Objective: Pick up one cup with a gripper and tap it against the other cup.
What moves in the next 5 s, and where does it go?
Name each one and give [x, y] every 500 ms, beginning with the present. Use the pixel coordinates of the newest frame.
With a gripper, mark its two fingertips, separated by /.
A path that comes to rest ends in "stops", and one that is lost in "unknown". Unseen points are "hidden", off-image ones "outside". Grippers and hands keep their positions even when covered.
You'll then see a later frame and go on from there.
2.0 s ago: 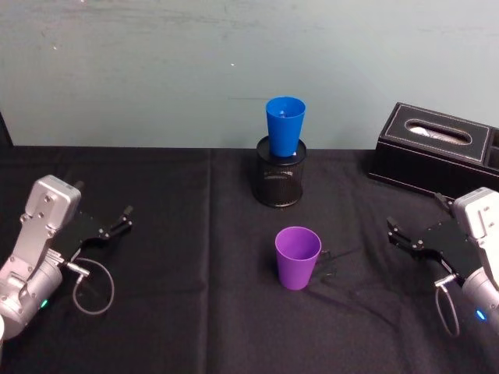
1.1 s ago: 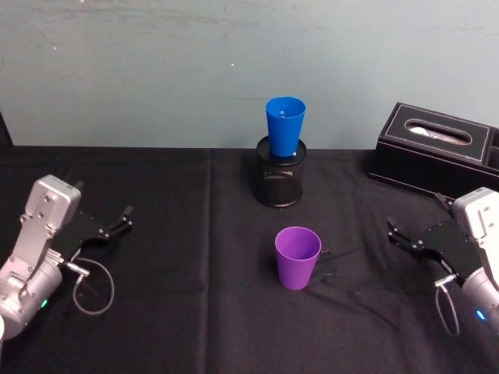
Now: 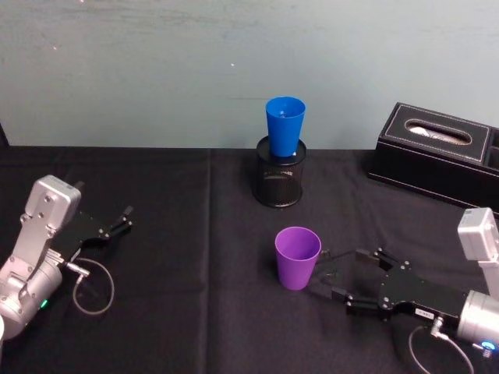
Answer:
purple plastic cup: [297, 257] [297, 257] [296, 257] [295, 256] [294, 257] [294, 257] [292, 258] [292, 258] [292, 258] [292, 258] [293, 243]
robot's right gripper: [334, 294]/[357, 257] [310, 286]/[334, 249] [290, 277]/[313, 241] [284, 276]/[307, 240] [284, 275]/[307, 240] [284, 275]/[307, 240] [286, 270]/[304, 243] [287, 270]/[303, 244] [287, 270]/[303, 244] [287, 270]/[303, 244] [287, 256]/[304, 230]

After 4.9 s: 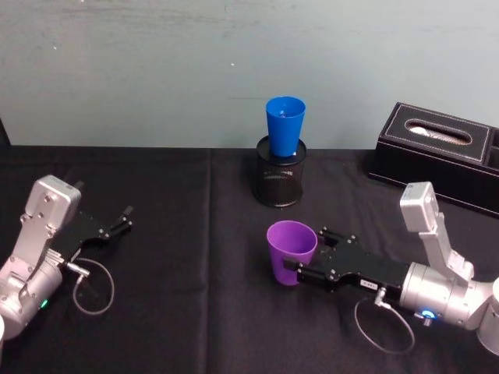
purple plastic cup: [291, 251] [301, 211] [306, 194] [307, 192] [308, 191] [308, 191] [308, 191] [308, 191] [308, 191] [308, 191] [298, 178]
robot's right gripper: [286, 263]/[302, 237] [296, 220]/[314, 194] [302, 200]/[320, 176] [302, 200]/[320, 176] [302, 200]/[320, 176] [302, 200]/[320, 176] [302, 200]/[320, 176] [302, 200]/[320, 176] [302, 201]/[320, 176] [302, 201]/[320, 176] [291, 187]/[310, 164]

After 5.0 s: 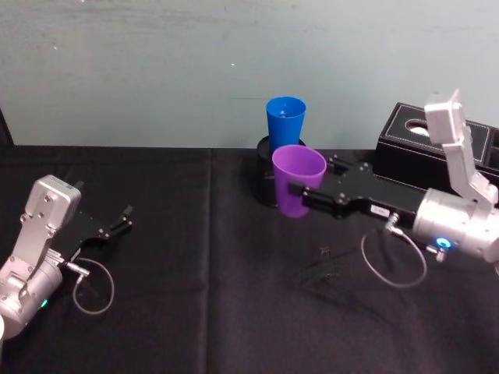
purple plastic cup: [298, 178] [292, 159] [285, 139] [285, 127] [281, 123] [282, 123] [282, 123] [282, 123] [282, 123] [282, 124] [282, 135]
robot's right gripper: [291, 187]/[310, 164] [281, 155]/[302, 136] [277, 142]/[299, 126] [277, 130]/[299, 115] [273, 126]/[294, 111] [273, 125]/[295, 110] [273, 125]/[295, 111] [273, 125]/[295, 111] [273, 125]/[295, 111] [274, 125]/[295, 110] [275, 140]/[295, 123]

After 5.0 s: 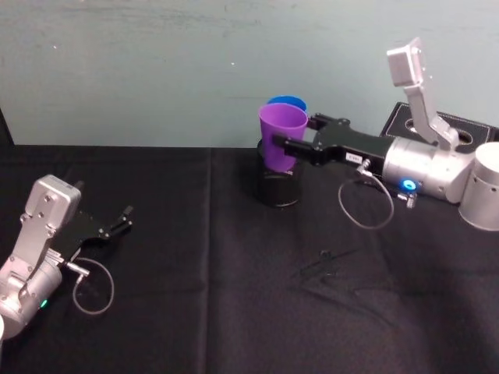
purple plastic cup: [282, 135] [290, 163] [295, 190] [297, 200] [297, 199] [297, 199] [297, 199] [297, 199] [297, 208] [296, 221] [296, 237]
robot's right gripper: [275, 140]/[295, 123] [288, 164]/[306, 143] [291, 201]/[308, 176] [293, 209]/[310, 184] [293, 208]/[310, 183] [293, 208]/[309, 183] [293, 208]/[309, 183] [293, 208]/[309, 183] [293, 208]/[309, 183] [292, 231]/[308, 204] [293, 259]/[309, 231]

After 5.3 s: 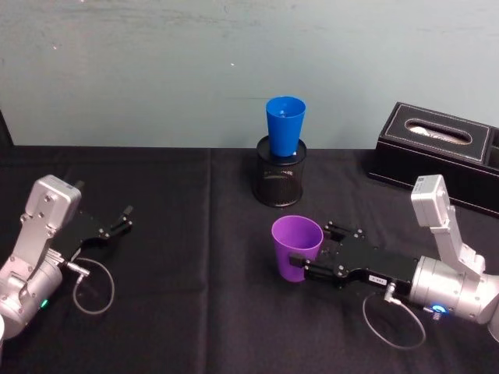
robot's right gripper: [292, 259]/[307, 232] [293, 259]/[308, 234] [294, 260]/[309, 235] [294, 259]/[309, 235] [294, 260]/[309, 236] [294, 260]/[309, 236] [294, 260]/[310, 235] [292, 265]/[313, 232] [292, 265]/[313, 231] [298, 243]/[321, 209] [350, 179]/[391, 161]

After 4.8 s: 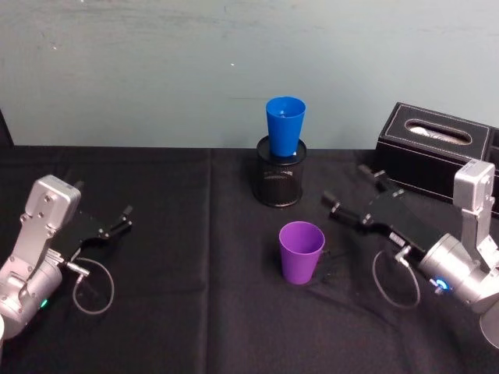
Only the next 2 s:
robot's right gripper: [323, 199]/[357, 173] [365, 182]/[408, 167] stops

